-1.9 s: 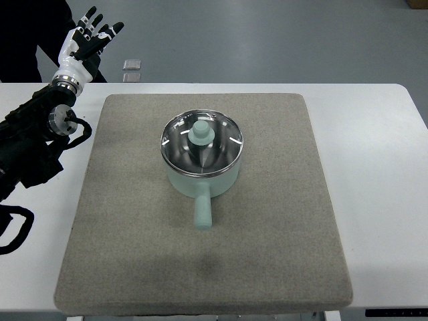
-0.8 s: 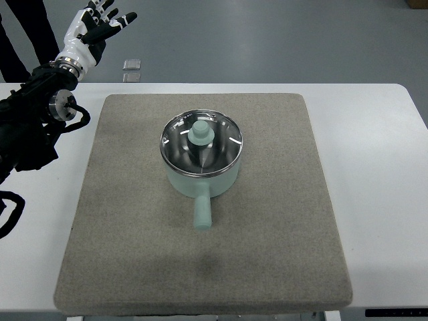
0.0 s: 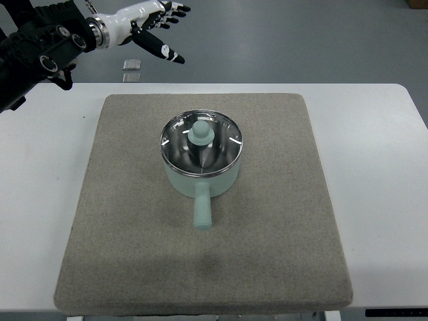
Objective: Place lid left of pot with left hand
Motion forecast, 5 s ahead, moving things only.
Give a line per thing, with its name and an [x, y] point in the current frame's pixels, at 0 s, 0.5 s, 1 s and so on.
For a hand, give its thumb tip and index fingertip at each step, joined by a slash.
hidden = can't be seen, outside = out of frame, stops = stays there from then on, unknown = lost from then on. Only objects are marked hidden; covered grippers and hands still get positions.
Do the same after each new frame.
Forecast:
black and white robot hand: [183, 62]/[189, 9] [173, 84]/[211, 37] [163, 104]/[219, 76] [178, 124]/[235, 100] [188, 138]/[246, 118] [188, 140]/[246, 123] [180, 139]/[238, 126] [177, 138]/[229, 128] [182, 138]/[227, 130] [190, 135]/[231, 129] [195, 133]/[226, 128]

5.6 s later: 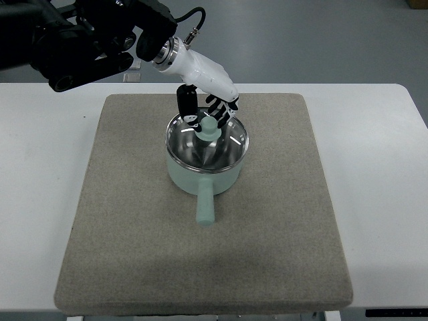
glass lid with mint green knob: [207, 140] [212, 134] [217, 128] [180, 99] [117, 104] [96, 138] [112, 144] [123, 146] [127, 148] [132, 150] [136, 152]
black and white robot hand: [200, 130]/[220, 126] [205, 126]/[225, 121] [209, 121]/[229, 116] [171, 92]/[189, 85] [109, 97]/[126, 88] [88, 131]/[105, 123] [103, 140]/[118, 130] [114, 142]/[129, 132] [117, 143]/[133, 133] [121, 144]/[137, 134] [125, 144]/[142, 133]

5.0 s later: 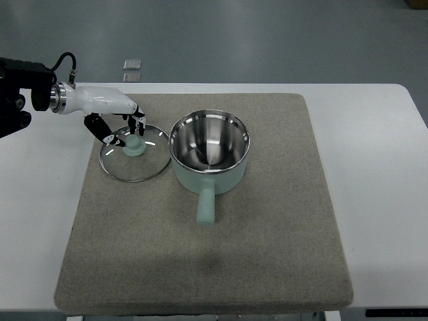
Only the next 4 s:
black and white robot hand: [124, 145]/[142, 135] [130, 99]/[140, 73] [136, 52]/[137, 11] outside [139, 0]/[114, 0] [121, 0]/[92, 0] [106, 0]/[73, 0] [95, 0]/[63, 0] [98, 0]/[66, 0]

